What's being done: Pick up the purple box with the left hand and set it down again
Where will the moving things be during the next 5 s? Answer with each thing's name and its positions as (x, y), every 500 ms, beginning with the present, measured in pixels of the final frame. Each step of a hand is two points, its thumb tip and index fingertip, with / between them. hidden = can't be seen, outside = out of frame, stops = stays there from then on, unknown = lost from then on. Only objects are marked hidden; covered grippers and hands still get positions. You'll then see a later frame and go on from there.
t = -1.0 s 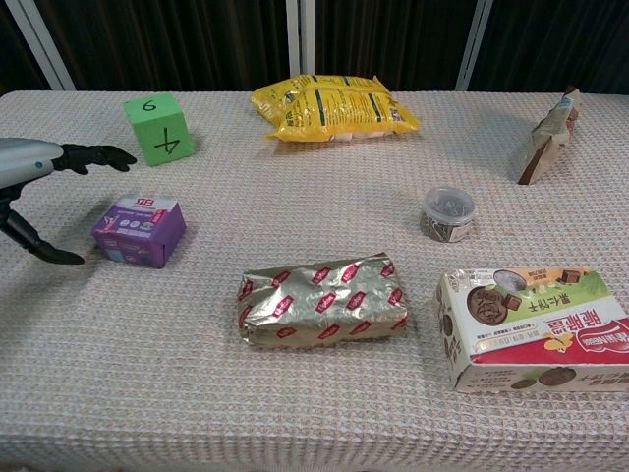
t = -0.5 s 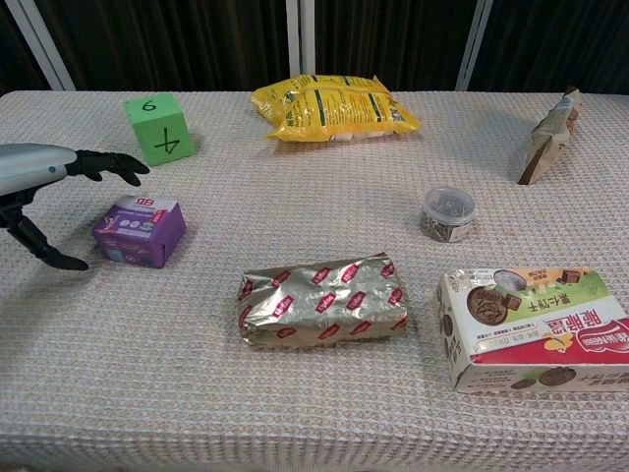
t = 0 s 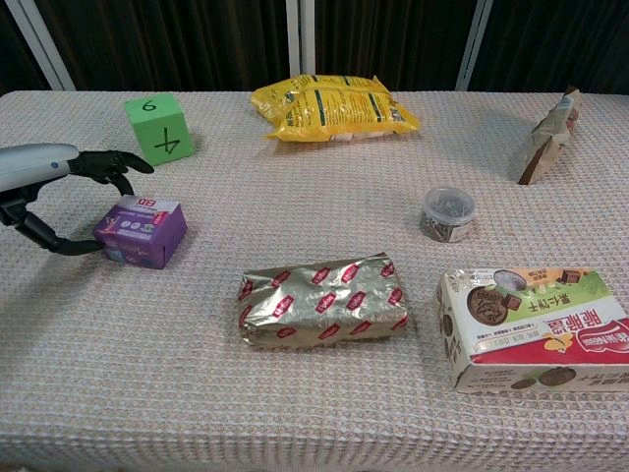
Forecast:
purple box: (141, 232) (141, 232) (137, 215) (110, 169) (74, 172) (62, 193) (72, 206) (71, 214) stops
left robot hand: (103, 245)/(153, 171) (115, 248)/(163, 174) (117, 229)/(162, 158) (88, 184)/(140, 116) (53, 188)/(123, 133) (38, 207)/(114, 160) (47, 219)/(126, 171) (39, 232)/(134, 171) (26, 221)/(124, 145) (53, 175)/(113, 61) (14, 228)/(77, 122)

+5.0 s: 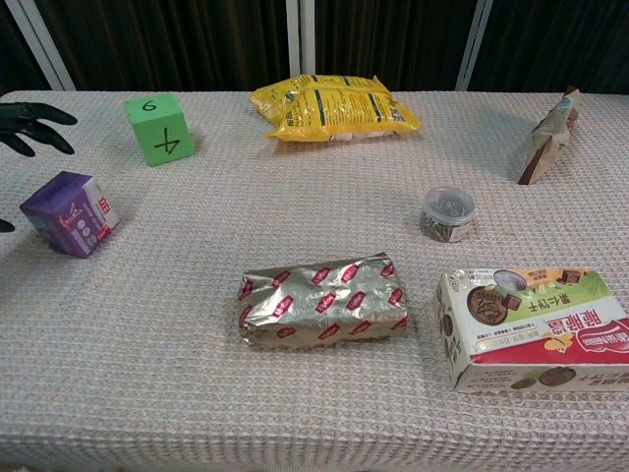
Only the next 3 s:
purple box: (71, 214) (71, 214) (69, 217) (66, 213) (62, 191) (72, 204) (82, 215)
left robot hand: (14, 228)/(77, 122) (38, 240)/(95, 139) (45, 237)/(99, 144) (51, 231)/(105, 148) (47, 215)/(107, 141) (55, 229)/(129, 170) (52, 235)/(142, 154)

